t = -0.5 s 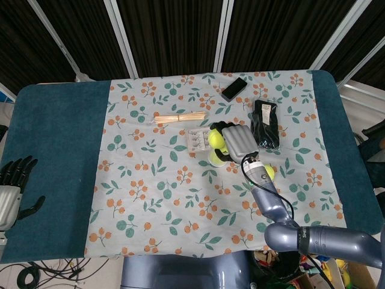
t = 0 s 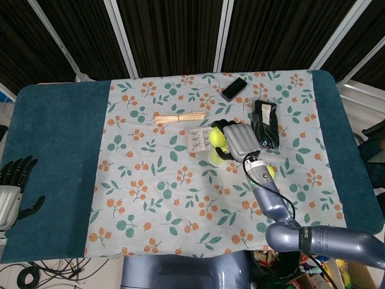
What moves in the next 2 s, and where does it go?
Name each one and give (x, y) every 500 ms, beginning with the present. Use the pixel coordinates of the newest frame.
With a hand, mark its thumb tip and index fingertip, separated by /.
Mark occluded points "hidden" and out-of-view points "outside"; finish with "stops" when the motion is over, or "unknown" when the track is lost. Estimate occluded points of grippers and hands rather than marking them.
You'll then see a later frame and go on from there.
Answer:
yellow tennis ball: (218, 137) (220, 137) (223, 148) stops
right robot hand: (217, 149)/(212, 126) (219, 149)/(214, 126) (223, 159)/(215, 119) (244, 158)/(240, 116) (302, 191)/(306, 151)

